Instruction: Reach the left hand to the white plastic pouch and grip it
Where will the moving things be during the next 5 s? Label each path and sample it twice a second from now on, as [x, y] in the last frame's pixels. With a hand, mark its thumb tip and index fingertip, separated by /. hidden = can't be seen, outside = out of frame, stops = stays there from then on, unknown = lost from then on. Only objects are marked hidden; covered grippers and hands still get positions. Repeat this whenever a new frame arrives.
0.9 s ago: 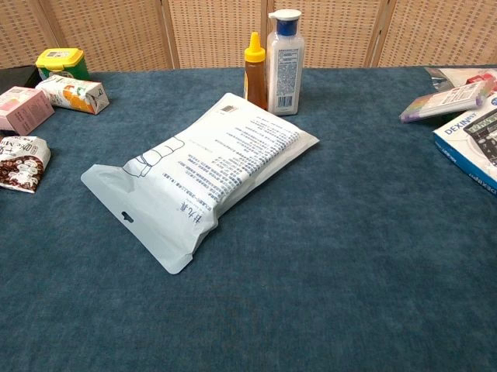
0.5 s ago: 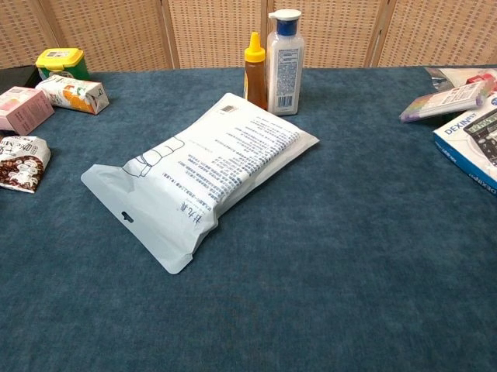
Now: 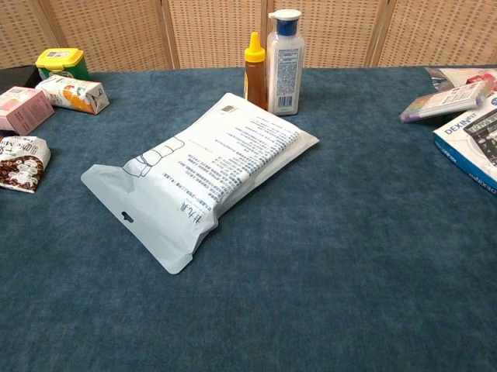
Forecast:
white plastic pouch: [200, 170] [200, 170] [200, 170] [200, 170] [200, 170] [201, 171] [201, 171] [202, 168] [190, 145] [139, 102] [112, 26]
left robot hand: outside outside [87, 234]/[137, 163] [103, 224]/[149, 157] [101, 199]/[134, 135] [123, 194]/[148, 140] [136, 188]/[154, 148] [141, 171]/[155, 143] [130, 126]/[142, 105] [76, 27]/[89, 21] outside

